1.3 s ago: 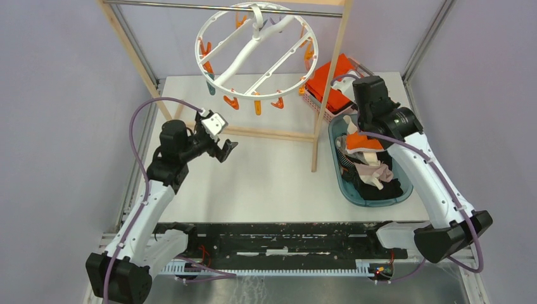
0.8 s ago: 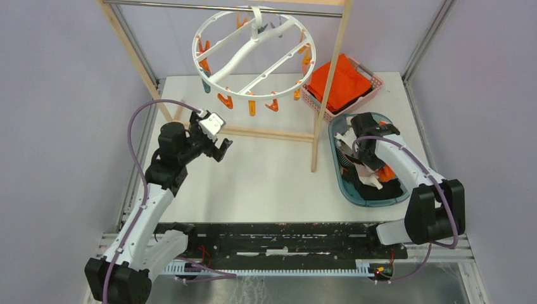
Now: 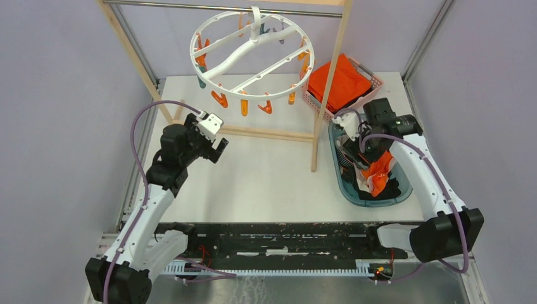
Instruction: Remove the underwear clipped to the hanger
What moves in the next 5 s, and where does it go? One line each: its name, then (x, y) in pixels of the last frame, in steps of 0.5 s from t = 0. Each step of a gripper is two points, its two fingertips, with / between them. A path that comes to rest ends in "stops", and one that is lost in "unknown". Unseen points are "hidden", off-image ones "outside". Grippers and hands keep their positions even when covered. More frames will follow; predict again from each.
orange underwear with white trim: (378, 171) (372, 167) (368, 169) stops
robot's left gripper: (204, 127)/(224, 142) (203, 128)/(224, 143) (199, 129)/(220, 143) (186, 127)/(209, 136) (174, 116)/(199, 119) (178, 115)/(202, 115) (183, 113)/(206, 114) (190, 115)/(211, 117) (178, 100)/(202, 103) (180, 112)/(205, 116) (167, 112)/(193, 115)
robot's right gripper: (359, 167)/(369, 155) (368, 157)/(379, 149) (352, 174)/(362, 162) (357, 146)/(376, 131) (355, 113)/(379, 103) (347, 102)/(371, 97) (345, 94)/(369, 92) (351, 113)/(376, 112) (365, 117)/(392, 117) (365, 114)/(393, 113) (368, 117)/(396, 115)

